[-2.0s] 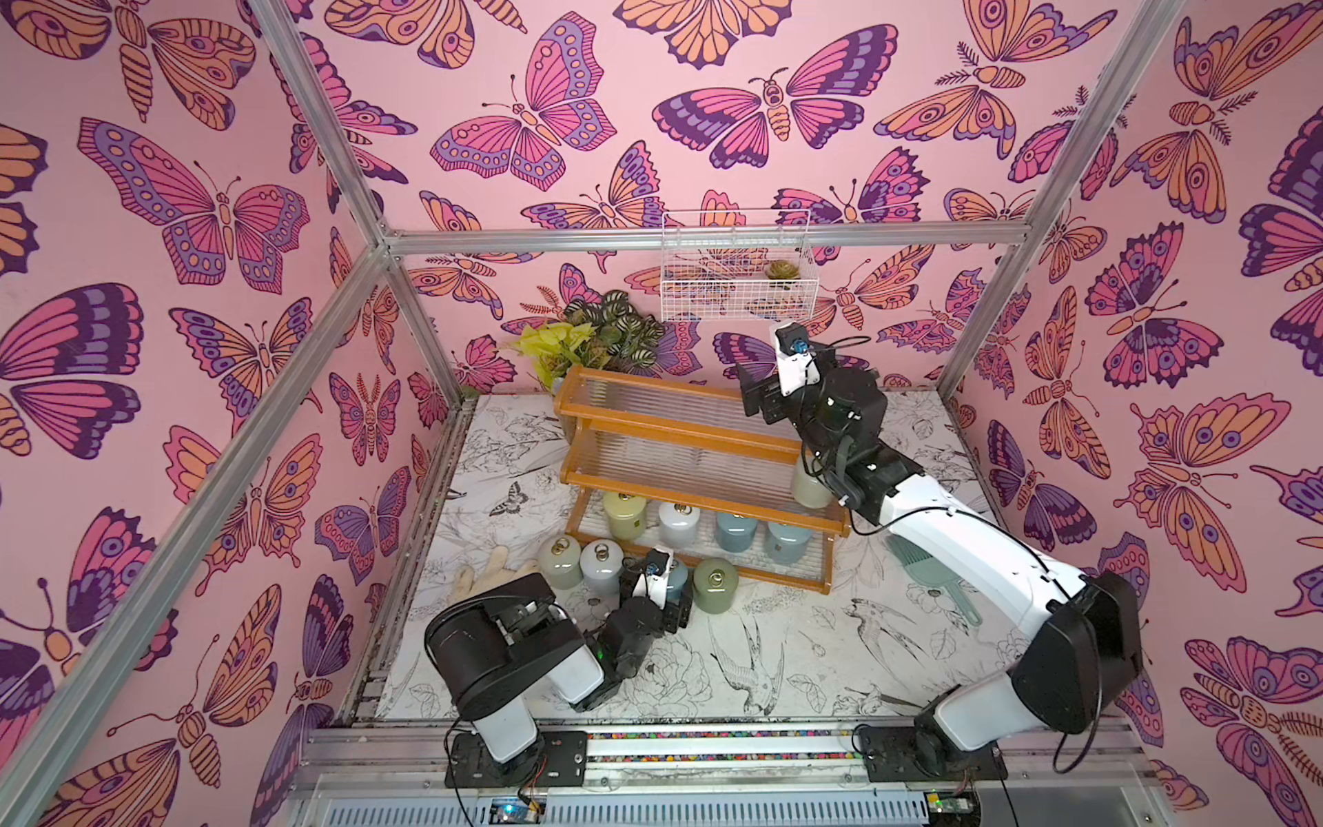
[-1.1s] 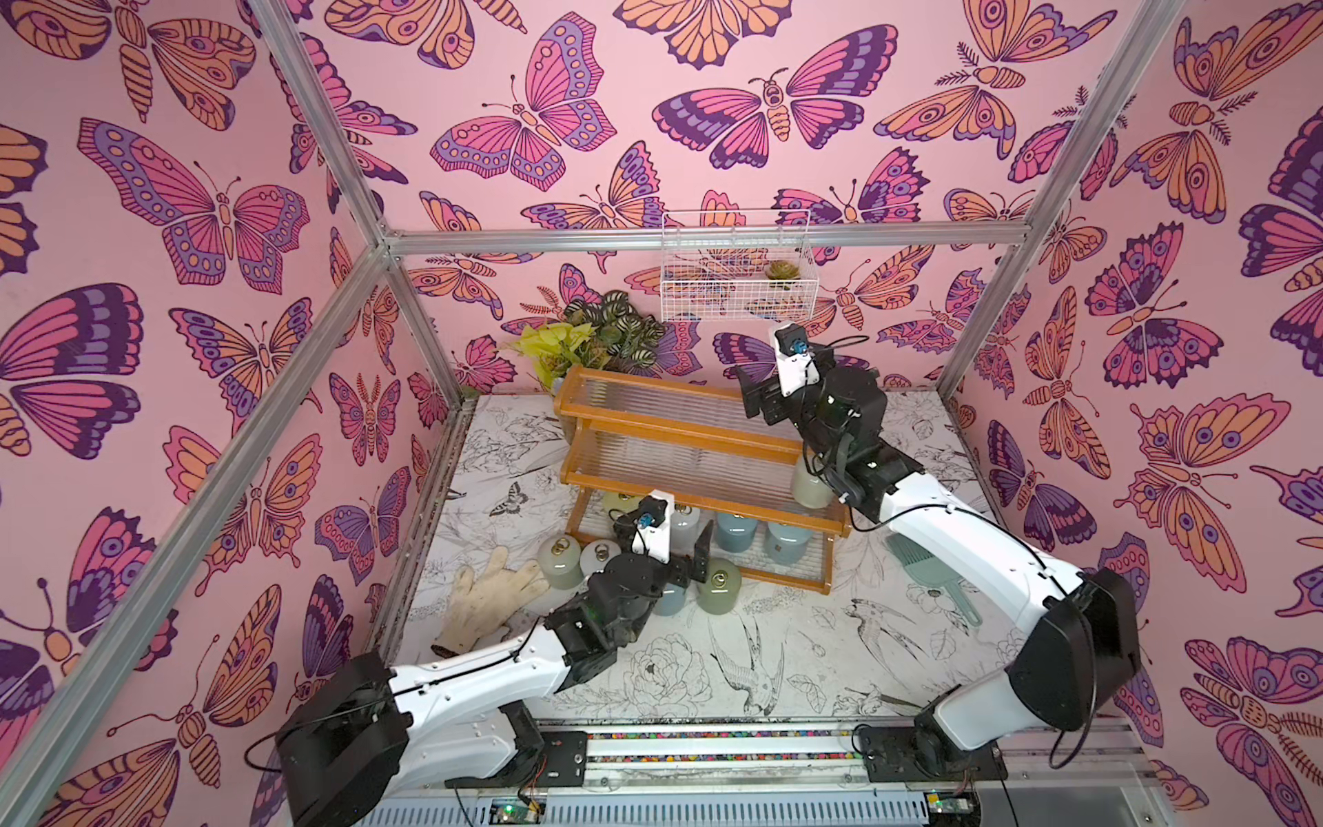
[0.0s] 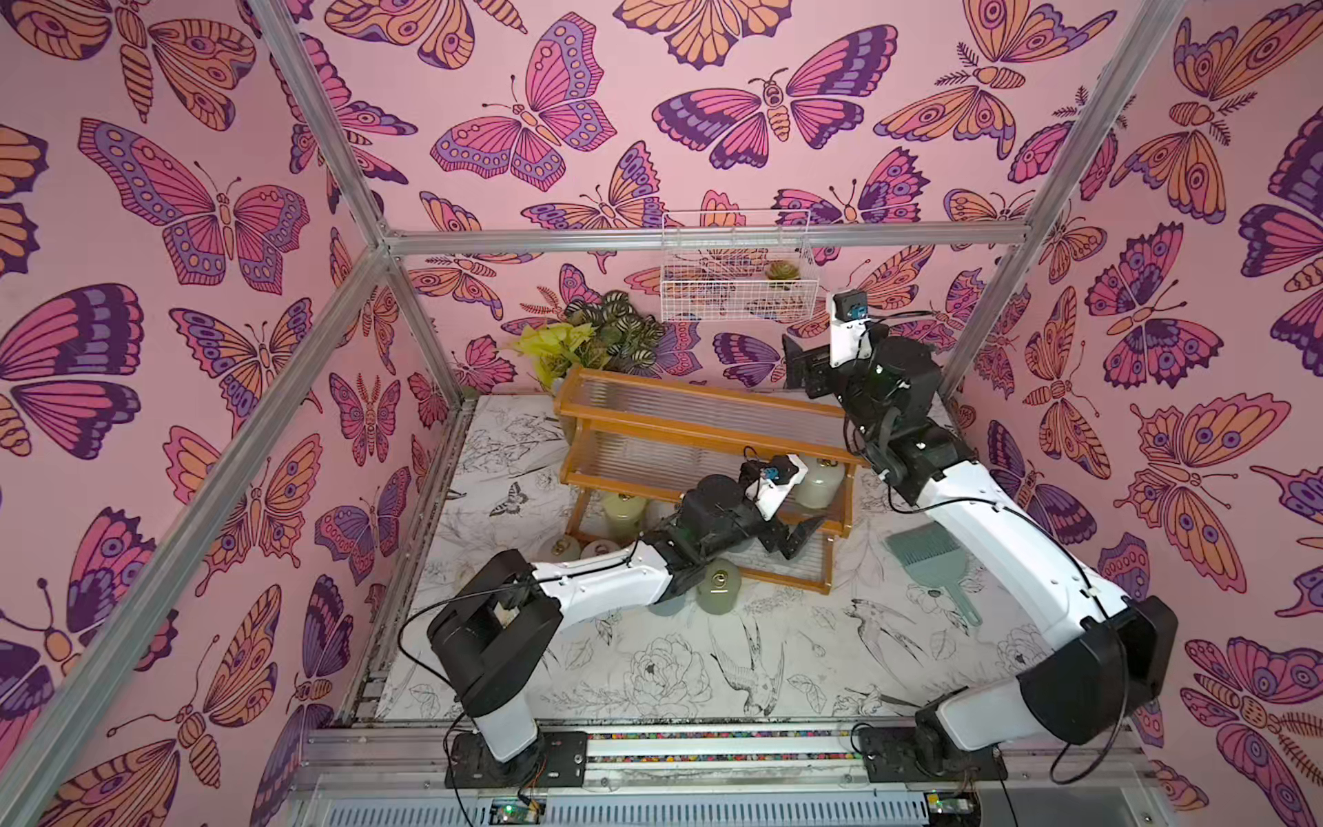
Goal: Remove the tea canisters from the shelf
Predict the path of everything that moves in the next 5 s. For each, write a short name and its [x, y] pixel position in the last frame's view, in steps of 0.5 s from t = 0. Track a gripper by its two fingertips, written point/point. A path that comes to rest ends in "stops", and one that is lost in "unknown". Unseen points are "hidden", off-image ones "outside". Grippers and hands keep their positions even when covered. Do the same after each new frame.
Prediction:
cream tea canister: [817, 482] [817, 482] [818, 482] [820, 482] [819, 482] [813, 482] [803, 484] [791, 490] [775, 502] [778, 530] [806, 585]
robot's left gripper: [790, 470]/[829, 516] [808, 453]/[848, 498] [808, 450]/[850, 492] [810, 444]/[852, 483] [818, 446]/[852, 478] [803, 450]/[837, 481] [795, 452]/[829, 484] [784, 457]/[818, 490] [762, 459]/[798, 494] [773, 500]/[807, 539] [803, 553]/[836, 596]

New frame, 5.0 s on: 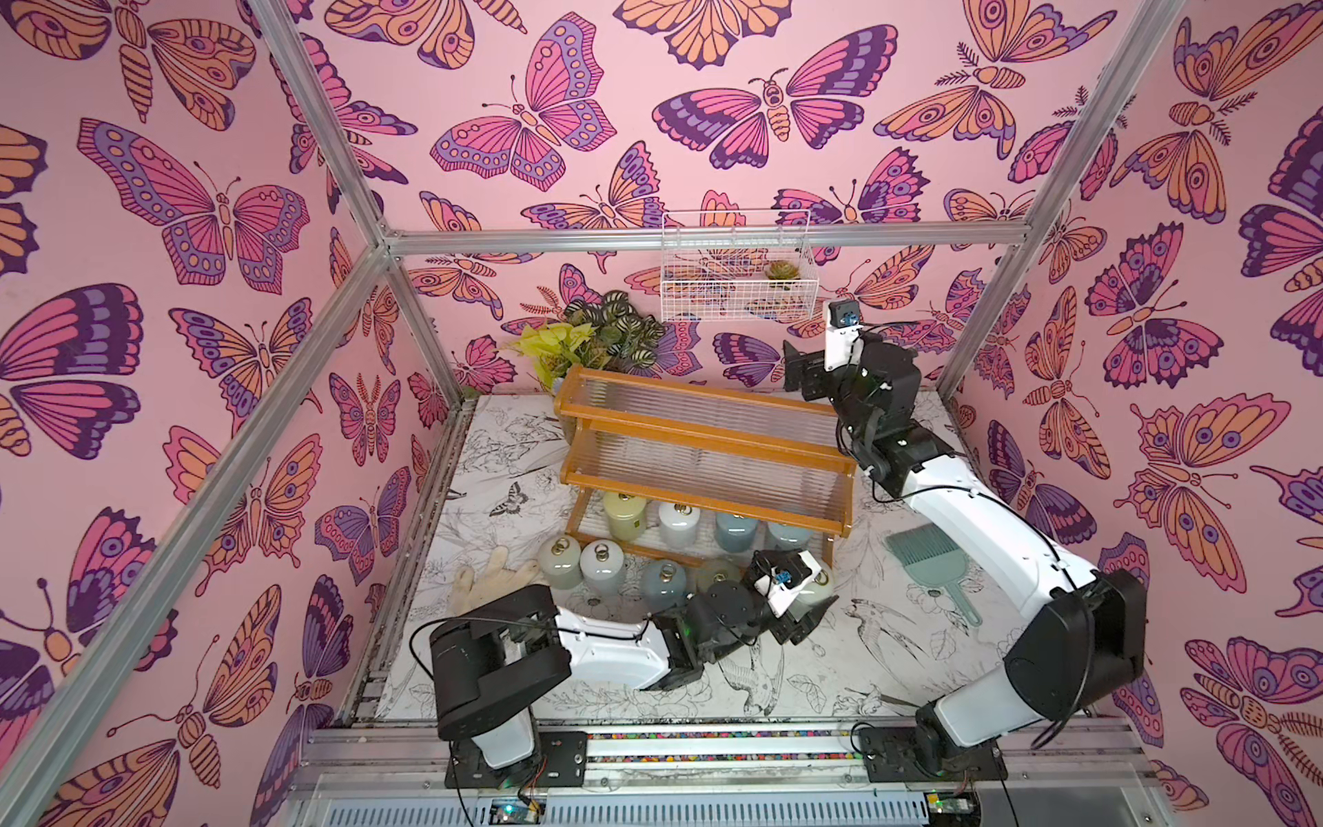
cream tea canister: [806, 585] [794, 603] [787, 609] stops
robot's left gripper: [803, 553]/[836, 596] [797, 577]/[829, 616] [788, 571]/[829, 613] [784, 551]/[832, 595] [756, 515]/[810, 563] [632, 454]/[695, 472] [642, 442]/[701, 460] stops
robot's right gripper: [785, 343]/[843, 329] [784, 346]/[844, 331] [780, 348]/[840, 332] [789, 365]/[851, 346] [804, 423]/[861, 403] [797, 494]/[826, 484] [825, 525]/[852, 523] [825, 548]/[862, 550] [830, 514]/[874, 519] [834, 508]/[874, 515] [838, 513]/[863, 518]

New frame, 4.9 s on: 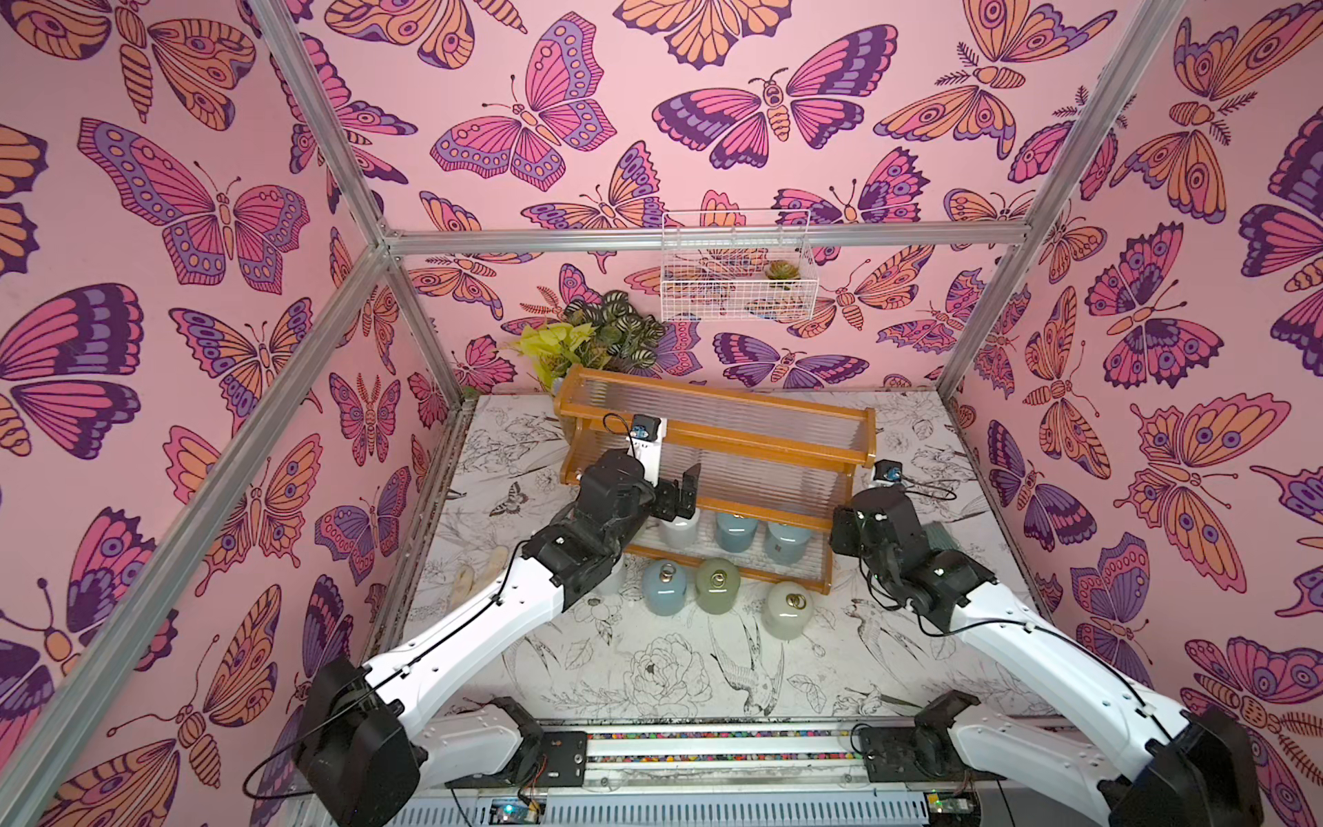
wooden tiered shelf: [709, 476] [709, 474] [708, 463] [702, 445] stops
blue tea canister: [786, 540] [786, 537] [788, 522] [781, 498] [777, 489] stops
blue tea canister: [736, 527] [736, 526] [737, 514] [733, 495] stops
white tea canister: [678, 523] [679, 522] [681, 513] [678, 497] stops
robot's right gripper: [835, 512]/[867, 518] [841, 510]/[853, 513] [843, 494]/[850, 496] [830, 459]/[837, 460] [826, 449]/[843, 452] [833, 431]/[886, 440] [790, 499]/[840, 499] [765, 483]/[813, 480] [756, 485]/[803, 478] [751, 476]/[797, 470] [755, 477]/[794, 471]

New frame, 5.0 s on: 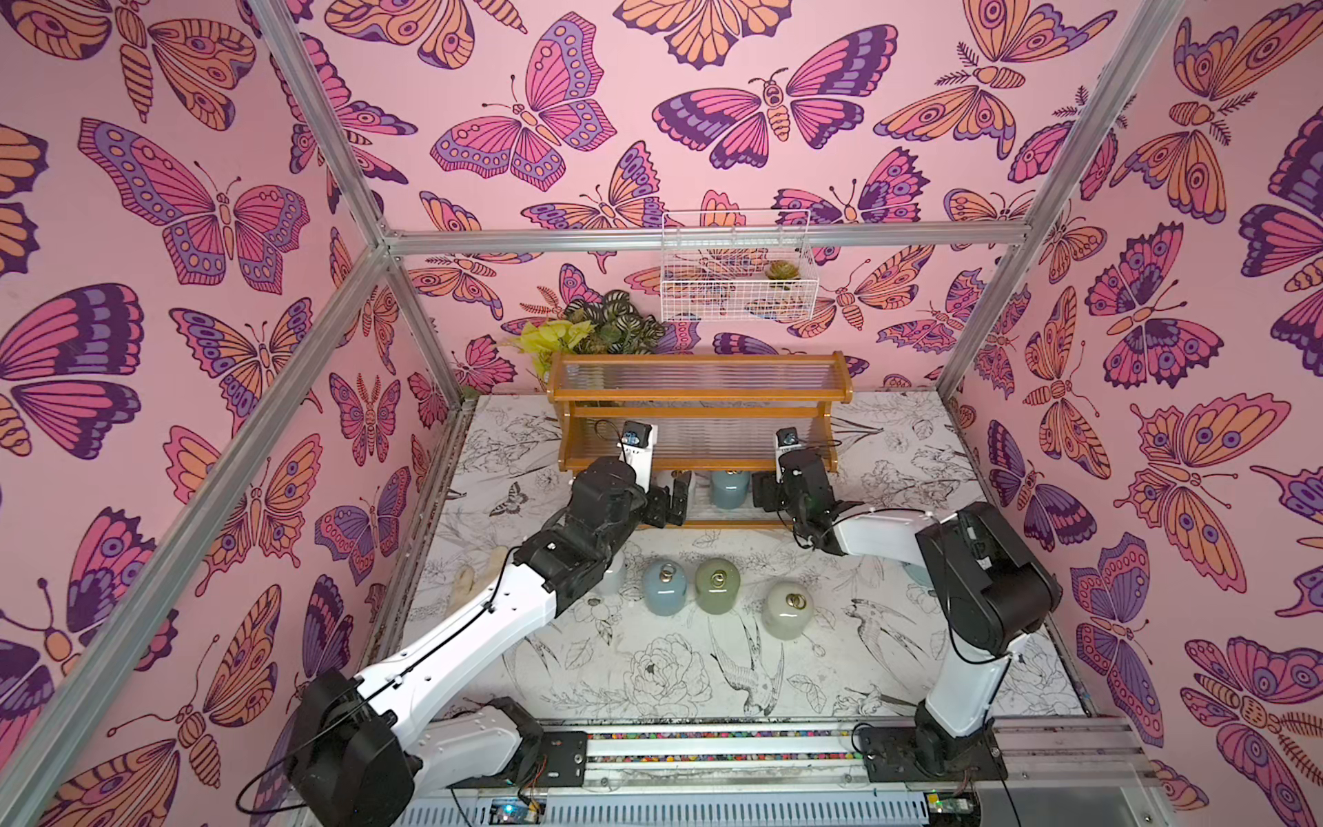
blue tea canister: [777, 488] [783, 492] [800, 500] [821, 511] [842, 521] [852, 533] stops
robot's left gripper: [634, 458]/[690, 474] [633, 458]/[689, 474] [634, 458]/[690, 474] [635, 459]/[691, 475] [637, 460]/[692, 476] [638, 459]/[693, 475] [639, 458]/[694, 475] [638, 459]/[694, 475] [627, 492]/[680, 507] [642, 503]/[689, 526] [640, 504]/[688, 527]
robot's right gripper: [755, 477]/[794, 471] [760, 485]/[799, 478] [776, 491]/[817, 484] [805, 511]/[849, 508] [830, 513]/[875, 520] [834, 526]/[877, 536] [833, 523]/[879, 536] [839, 503]/[892, 519] [783, 487]/[836, 490] [731, 487]/[779, 484] [707, 474]/[753, 469]

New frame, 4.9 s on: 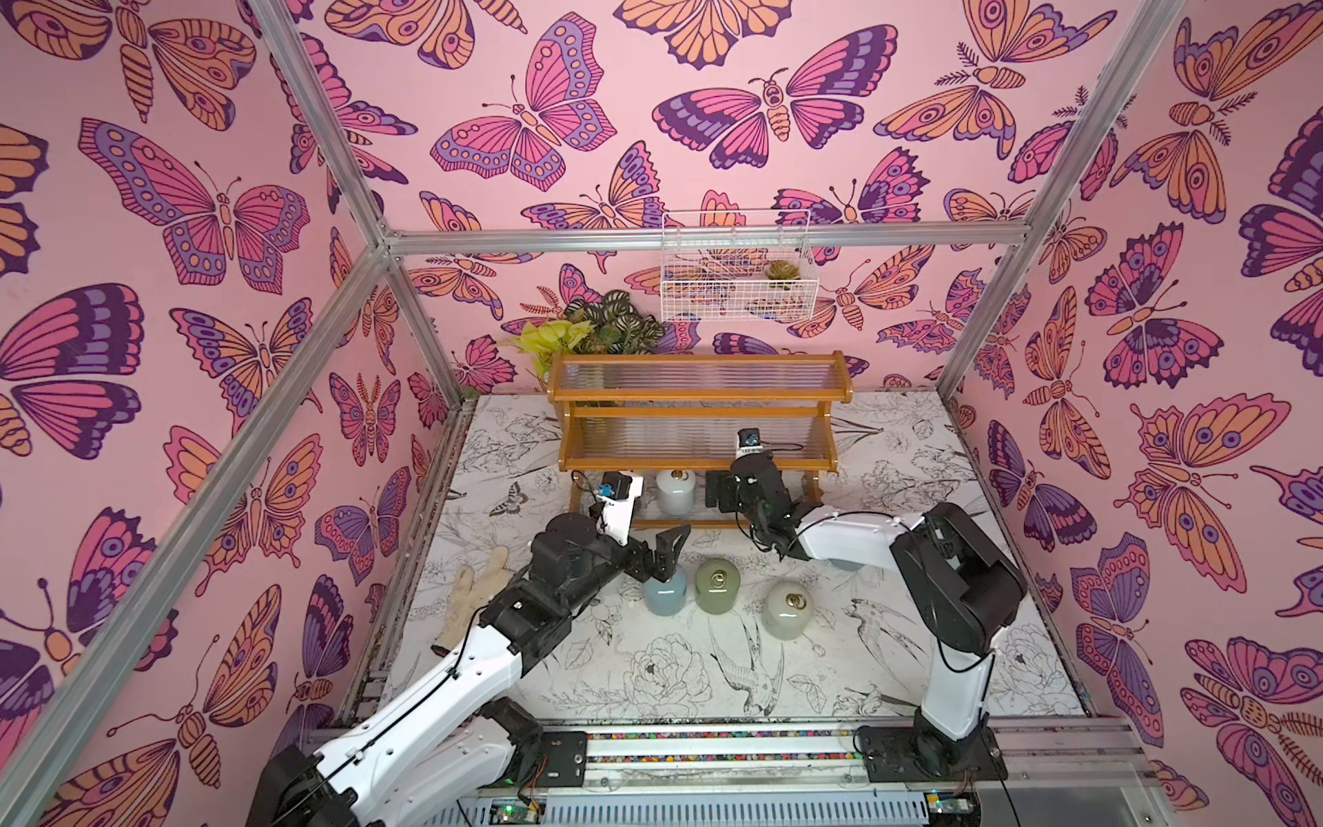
blue tea canister: [728, 486] [728, 486] [728, 486] [734, 491] [754, 497] [789, 516] [801, 542] [808, 559] stops
robot's left gripper: [641, 504]/[688, 527] [640, 505]/[687, 527] [639, 504]/[686, 526] [638, 504]/[686, 525] [640, 506]/[687, 527] [640, 506]/[688, 527] [640, 506]/[688, 526] [641, 506]/[688, 526] [638, 505]/[686, 524] [619, 502]/[665, 514] [617, 511]/[657, 521]
robot's right gripper: [708, 475]/[755, 471] [700, 473]/[746, 468] [704, 472]/[741, 468] [712, 485]/[750, 477] [732, 490]/[771, 480] [771, 517]/[813, 509] [787, 542]/[829, 540] [790, 548]/[833, 550] [784, 528]/[833, 530] [731, 492]/[777, 486] [667, 497]/[711, 481]

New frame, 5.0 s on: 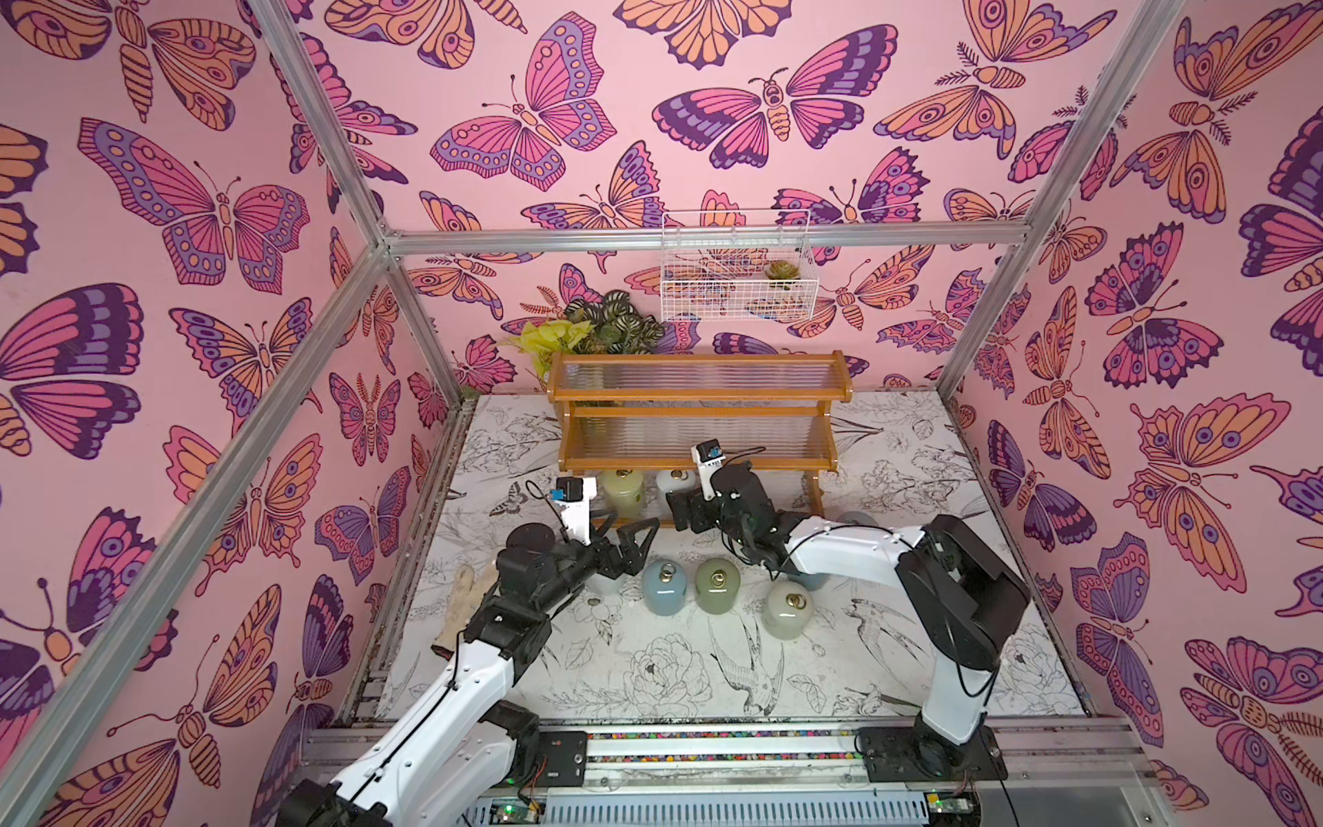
white tea canister: [676, 490] [676, 490] [676, 490] [686, 492] [704, 497] [731, 509] [747, 523] [755, 533] [759, 538] [759, 538] hidden
robot's left gripper: [617, 511]/[657, 521] [619, 510]/[658, 521] [619, 510]/[658, 521] [618, 511]/[657, 521] [615, 513]/[656, 522] [611, 513]/[652, 521] [600, 518]/[644, 521] [595, 517]/[640, 518] [594, 517]/[639, 518] [584, 518]/[631, 515] [567, 519]/[616, 512]
robot's right gripper: [667, 497]/[711, 481] [652, 491]/[695, 475] [654, 484]/[694, 471] [655, 484]/[690, 471] [677, 492]/[713, 478] [718, 505]/[757, 492] [726, 520]/[764, 510] [736, 531]/[776, 522] [736, 526]/[779, 517] [724, 508]/[768, 497] [658, 497]/[700, 477]

